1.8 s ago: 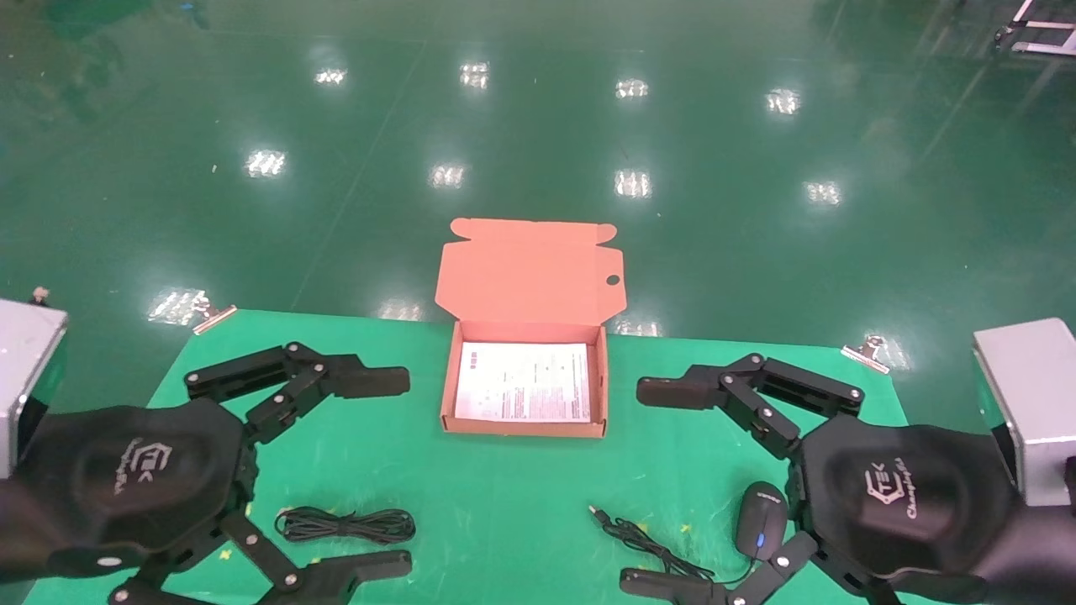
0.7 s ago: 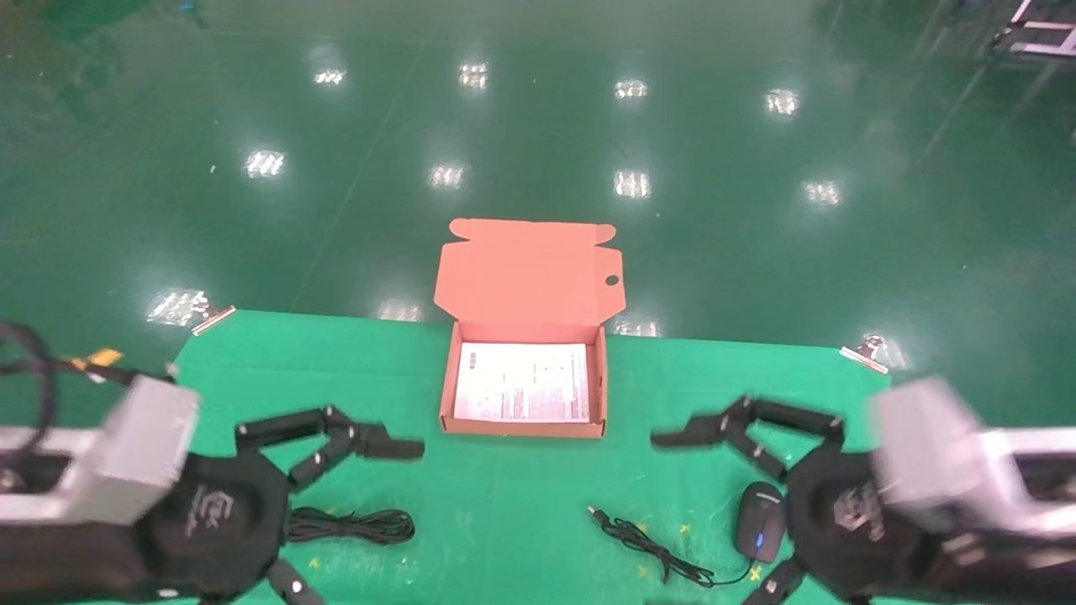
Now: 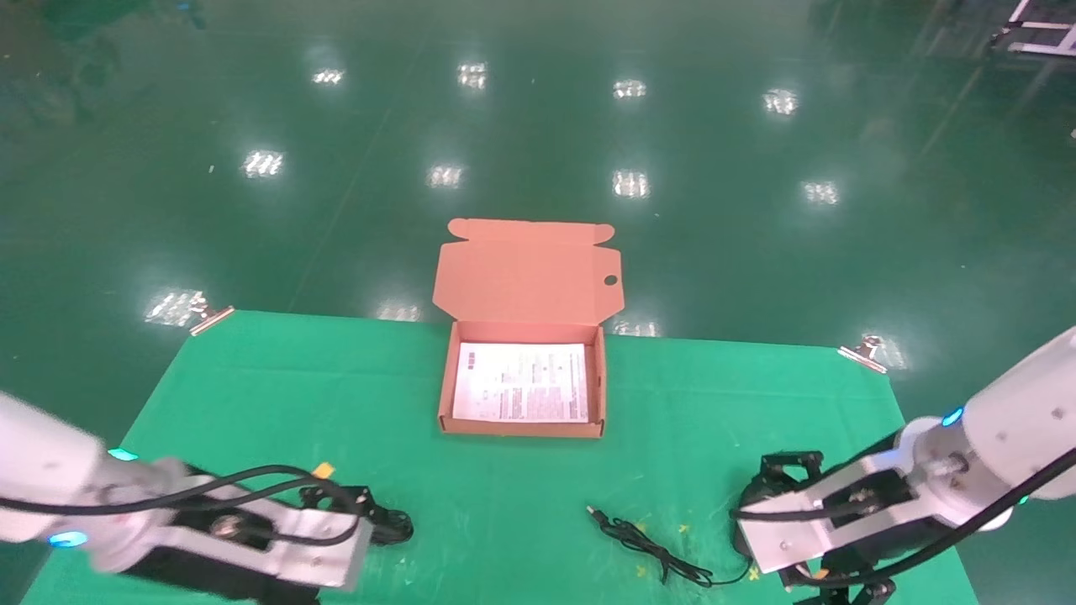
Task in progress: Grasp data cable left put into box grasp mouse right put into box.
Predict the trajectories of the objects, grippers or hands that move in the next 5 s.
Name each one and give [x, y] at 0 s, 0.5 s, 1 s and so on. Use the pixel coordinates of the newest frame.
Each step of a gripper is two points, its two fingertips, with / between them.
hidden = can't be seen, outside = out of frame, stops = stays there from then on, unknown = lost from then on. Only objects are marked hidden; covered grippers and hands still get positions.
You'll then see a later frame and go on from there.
coiled black data cable: [345, 524] [345, 524] [345, 524] [345, 524] [345, 524] [347, 526] [352, 533] [362, 488] [379, 364] [397, 240] [357, 227]
black wired mouse: [760, 521] [760, 521] [760, 521] [760, 521] [760, 521] [760, 521] [760, 521] [733, 472] [665, 351] [597, 229] [563, 244]
robot's left gripper: outside/[392, 552] outside/[355, 537] [351, 592]/[351, 525] [353, 584]/[351, 519] [348, 586]/[346, 522] [349, 582]/[347, 526] [352, 572]/[351, 538] [346, 546]/[345, 535] [335, 401]/[335, 392] [379, 250]/[377, 241] [368, 210]/[367, 201]
robot's right gripper: outside/[744, 523] [741, 587]/[720, 511] [701, 579]/[692, 508] [680, 582]/[676, 513] [676, 600]/[670, 531] [675, 596]/[670, 536] [672, 580]/[670, 548] [673, 552]/[672, 543] [691, 342]/[691, 338] [576, 142]/[577, 137] [510, 100]/[510, 95]

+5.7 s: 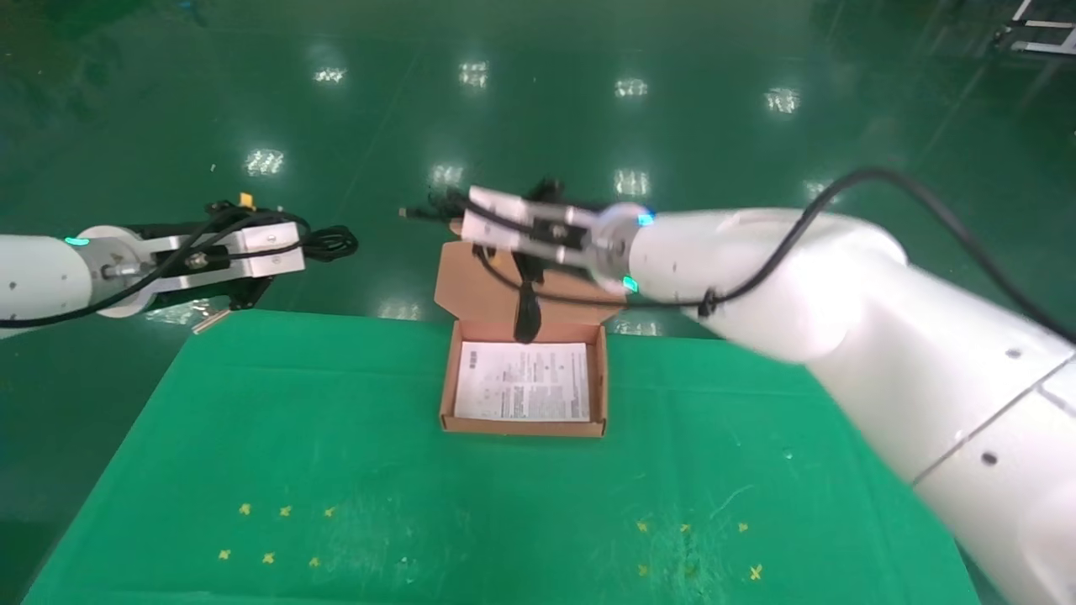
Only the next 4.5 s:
coiled black data cable: [282, 249] [286, 245] [286, 245] [307, 257] [394, 296] [486, 335] [507, 348] [529, 362] [541, 369] [541, 367]
black wired mouse: [528, 313] [521, 365] [499, 390] [505, 395] [508, 396] [505, 398] stops
robot's left gripper: [283, 258]/[281, 249] [280, 260]/[279, 251] [280, 260]/[279, 251] [293, 267]/[292, 258] [390, 314]/[389, 306] [501, 344]/[502, 337] [529, 364]/[530, 356] [524, 361]/[526, 349] [510, 275]/[506, 239] [498, 317]/[480, 261]
robot's right gripper: [491, 239]/[492, 235] [475, 297]/[476, 294] [518, 355]/[520, 351] [530, 373]/[532, 368] [572, 336]/[579, 319] [654, 329]/[671, 287] [716, 346]/[742, 286] [722, 336]/[750, 272] [729, 261]/[754, 189] [701, 340]/[725, 272]

